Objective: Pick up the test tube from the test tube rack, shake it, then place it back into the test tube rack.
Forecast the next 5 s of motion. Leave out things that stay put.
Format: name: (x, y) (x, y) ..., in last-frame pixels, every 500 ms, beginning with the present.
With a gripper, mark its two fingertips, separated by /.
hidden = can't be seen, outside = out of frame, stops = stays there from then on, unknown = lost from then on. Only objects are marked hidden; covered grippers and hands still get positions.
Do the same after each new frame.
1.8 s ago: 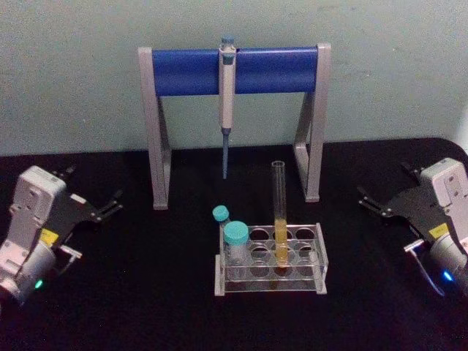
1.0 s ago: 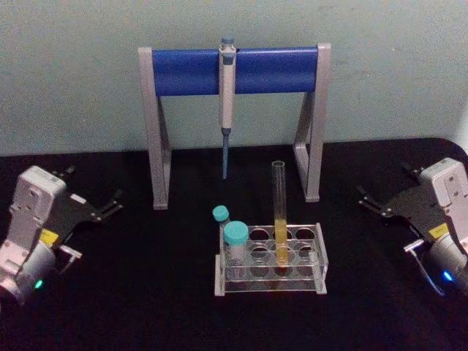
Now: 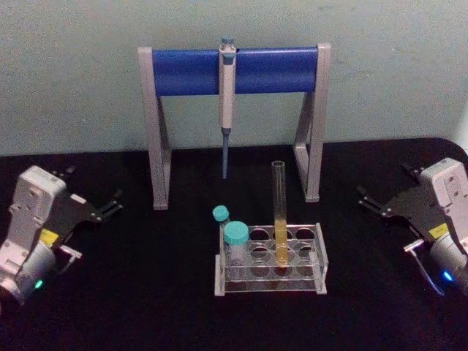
robot's right gripper: (363, 187)/(404, 164) (363, 187)/(404, 164) (363, 187)/(404, 164) (357, 190)/(398, 166) (327, 196)/(366, 175) (290, 208)/(324, 185) (266, 212)/(297, 189) (258, 204)/(288, 181) (255, 201)/(286, 178) (258, 198)/(282, 180) (266, 192)/(276, 185)

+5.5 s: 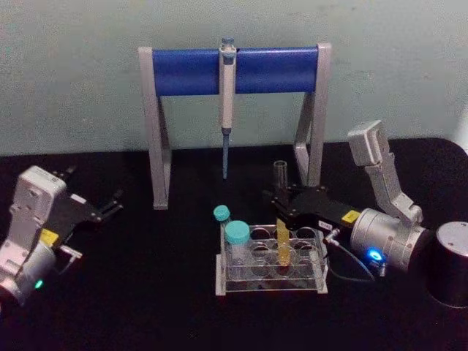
glass test tube with yellow liquid: (282, 217) (284, 206) (285, 195) (287, 170) (288, 167) (289, 181) (290, 189) (291, 172) (297, 164) (305, 175) (290, 190)
robot's right gripper: (268, 192)/(275, 186) (267, 187)/(274, 181) (273, 172)/(281, 165) (274, 148)/(282, 141) (276, 145)/(285, 138) (295, 157)/(303, 150) (270, 168)/(278, 160) (270, 146)/(278, 139) (285, 142)/(294, 136) (298, 149)/(307, 143) (277, 171)/(285, 163)

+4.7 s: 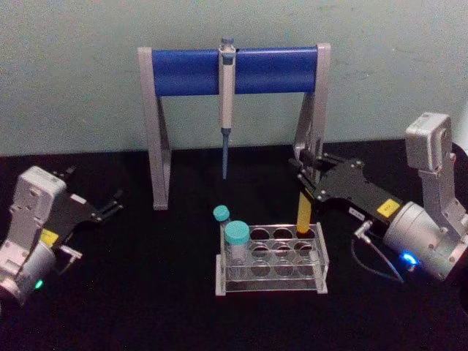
glass test tube with yellow liquid: (308, 182) (278, 195) (276, 167) (294, 161) (303, 162) (289, 178) (283, 183) (289, 171) (292, 167) stops
robot's right gripper: (295, 160)/(304, 153) (265, 169)/(273, 162) (263, 145)/(272, 138) (282, 138)/(291, 132) (292, 140)/(302, 133) (285, 169)/(293, 161) (262, 157)/(270, 150) (278, 144)/(286, 138) (280, 143)/(289, 137) stops

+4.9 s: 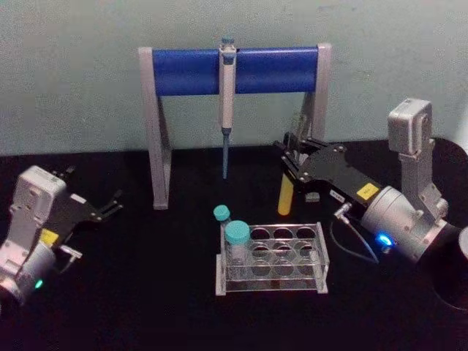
glass test tube with yellow liquid: (292, 164) (293, 177) (292, 186) (291, 191) (289, 202) (288, 213) (287, 220) (287, 225) (287, 224) (287, 219) (285, 218)
robot's right gripper: (280, 141)/(289, 135) (279, 153)/(288, 146) (281, 163)/(290, 157) (279, 167)/(288, 161) (277, 179)/(286, 173) (275, 191)/(284, 184) (276, 198)/(284, 191) (277, 201)/(285, 195) (276, 201)/(285, 195) (268, 206)/(290, 191) (262, 212)/(297, 186)

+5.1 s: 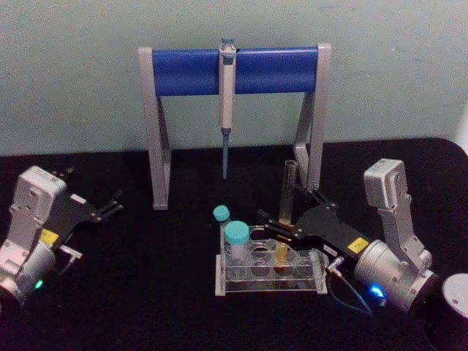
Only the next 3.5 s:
robot's right gripper: (262, 212)/(297, 186) (266, 211)/(301, 186) (288, 220)/(325, 194) (336, 210)/(379, 192) (342, 224)/(384, 210) (340, 231)/(381, 217) stops

